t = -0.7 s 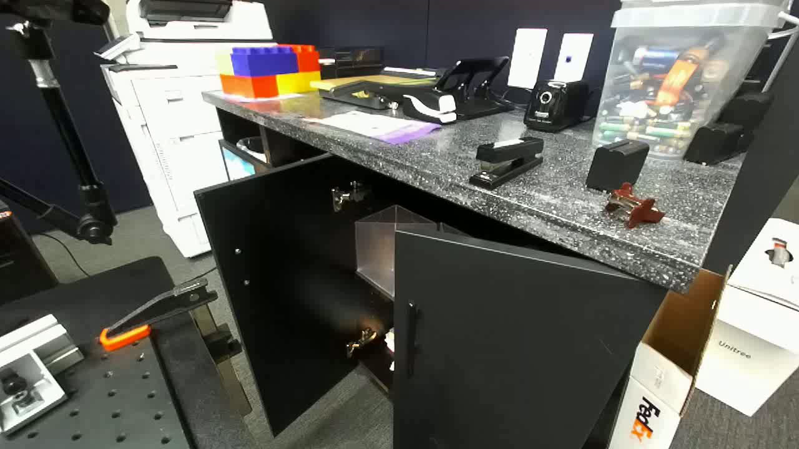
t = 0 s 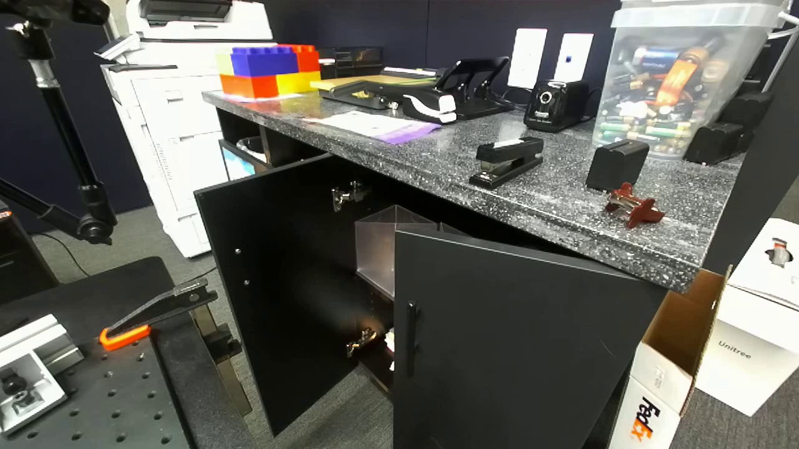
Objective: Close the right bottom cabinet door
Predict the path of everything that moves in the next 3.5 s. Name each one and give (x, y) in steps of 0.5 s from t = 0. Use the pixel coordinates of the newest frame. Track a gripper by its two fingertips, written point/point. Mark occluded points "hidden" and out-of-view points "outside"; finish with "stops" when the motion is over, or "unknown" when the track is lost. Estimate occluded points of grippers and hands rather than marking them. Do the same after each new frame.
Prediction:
gripper: outside outside outside (226, 131)/(212, 93) (351, 274)/(305, 220) (414, 325)/(365, 278) (479, 333)/(426, 302) (514, 333)/(463, 308)

